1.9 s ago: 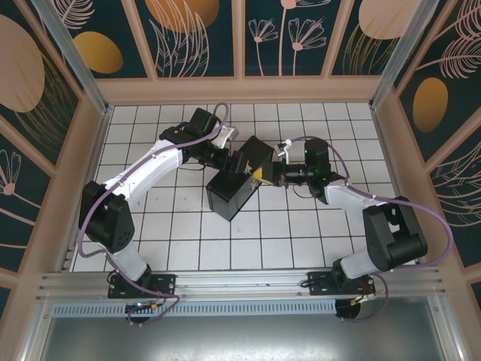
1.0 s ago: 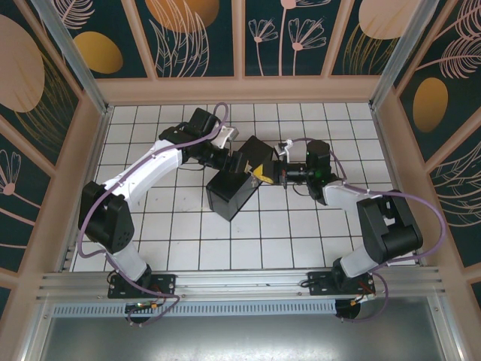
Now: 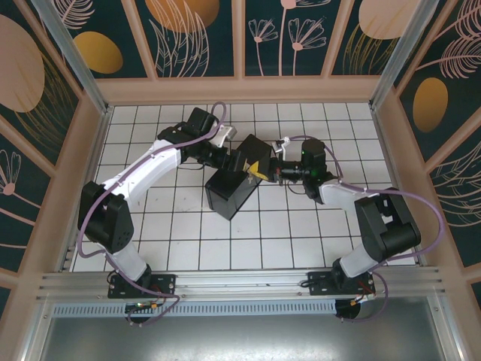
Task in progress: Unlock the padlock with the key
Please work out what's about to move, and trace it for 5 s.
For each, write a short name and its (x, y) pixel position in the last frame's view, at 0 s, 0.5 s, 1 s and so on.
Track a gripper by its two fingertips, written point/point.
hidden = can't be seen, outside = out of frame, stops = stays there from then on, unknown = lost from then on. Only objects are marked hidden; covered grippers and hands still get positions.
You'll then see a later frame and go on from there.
robot's left gripper: (228, 163)/(244, 166) (226, 162)/(243, 164) (224, 160)/(241, 161) (224, 160)/(241, 161) (223, 159)/(240, 160) stops
robot's right gripper: (250, 169)/(250, 169) (252, 166)/(254, 169) (268, 166)/(274, 164) (255, 187)/(260, 179) (253, 178)/(258, 170) (249, 177)/(254, 169) (251, 174)/(254, 168) (250, 174)/(253, 168) (252, 171)/(253, 169) (250, 166)/(250, 166) (250, 167)/(250, 167)

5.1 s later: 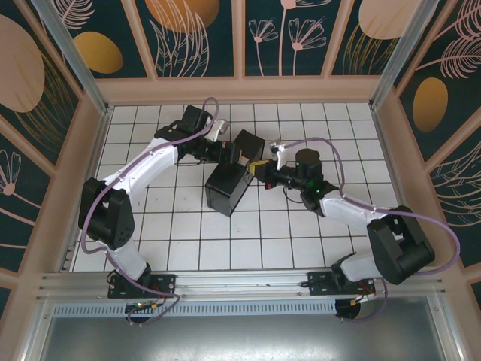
small silver key: (248, 171) (248, 170) (250, 171) (250, 171) (250, 171) (251, 171) (258, 170) (258, 168) stops
robot's left gripper: (224, 156)/(239, 157) (224, 156)/(239, 156) (225, 155)/(242, 155) (205, 146)/(223, 144) (206, 165)/(225, 164) (207, 166)/(223, 165) (210, 161)/(225, 161) stops
robot's right gripper: (251, 166)/(251, 166) (251, 164)/(251, 164) (255, 163)/(255, 166) (245, 149)/(254, 146) (240, 163)/(249, 155) (244, 166)/(248, 161) (257, 167)/(264, 160) (254, 167)/(263, 155) (256, 174)/(261, 159) (254, 167)/(257, 156) (254, 163)/(255, 158)

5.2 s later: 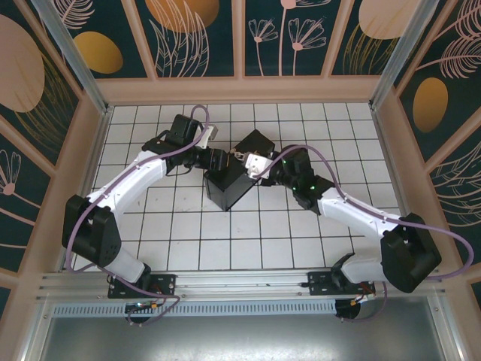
small metal padlock: (247, 158) (247, 158) (247, 157) (247, 157) (246, 158) (244, 162) (240, 167) (238, 171) (239, 170) stops
small silver key: (256, 165) (255, 166) (254, 166) (254, 167) (254, 167) (250, 171) (242, 179) (238, 183) (239, 183) (242, 183) (248, 183)
robot's right gripper: (251, 162)/(253, 157) (250, 169)/(255, 155) (246, 162)/(251, 147) (245, 167)/(249, 153) (247, 164)/(249, 157) (243, 158)/(246, 157) (240, 159)/(242, 161) (215, 159)/(226, 159) (232, 167)/(244, 166) (237, 171)/(246, 170) (240, 174)/(250, 171)

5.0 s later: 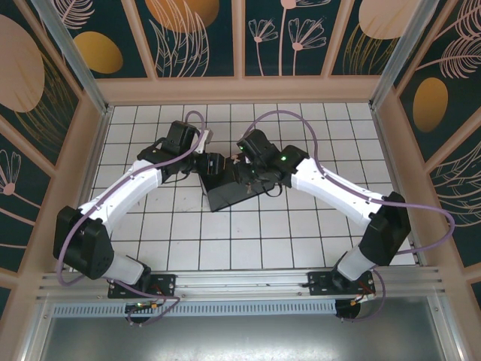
small metal padlock: (242, 168) (242, 168) (245, 168) (247, 167) (248, 167) (249, 167) (248, 165) (248, 164) (247, 162) (250, 163) (254, 162)
small silver key: (248, 183) (248, 182) (252, 181) (255, 178) (256, 176) (256, 175) (256, 174) (255, 173) (255, 171) (260, 170) (266, 170)
robot's right gripper: (240, 174)/(250, 171) (242, 174)/(249, 172) (246, 176)/(254, 173) (251, 173)/(264, 166) (255, 200)/(262, 183) (251, 177)/(258, 161) (249, 177)/(254, 162) (250, 173)/(252, 164) (251, 169)/(253, 163) (252, 161)/(256, 154) (261, 143)/(269, 137)

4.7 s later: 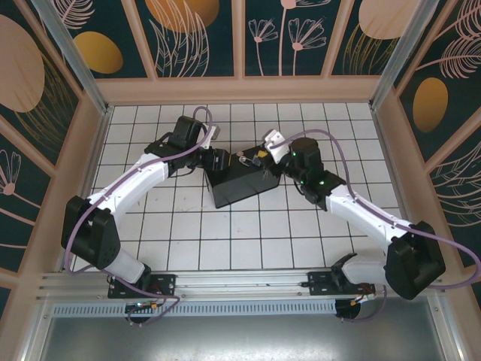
black metal box: (244, 173) (244, 173) (244, 173) (244, 173) (242, 173) (236, 175) (236, 178) (232, 181) (239, 181) (240, 182) (248, 175)
small metal padlock: (254, 162) (254, 162) (253, 165) (253, 164) (251, 164) (243, 167) (239, 170) (235, 174) (241, 173) (241, 174) (249, 167)
small silver key: (265, 169) (266, 170) (261, 174) (262, 173) (260, 173) (253, 177) (248, 181) (242, 187) (244, 187) (241, 190) (250, 182)
robot's right gripper: (260, 153)/(267, 146) (255, 153)/(266, 144) (252, 162)/(262, 154) (256, 167)/(267, 157) (254, 166)/(261, 159) (246, 169)/(250, 165) (243, 173)/(249, 171) (236, 179)/(242, 180) (245, 176)/(251, 176) (242, 181)/(248, 183) (264, 159)/(269, 161)

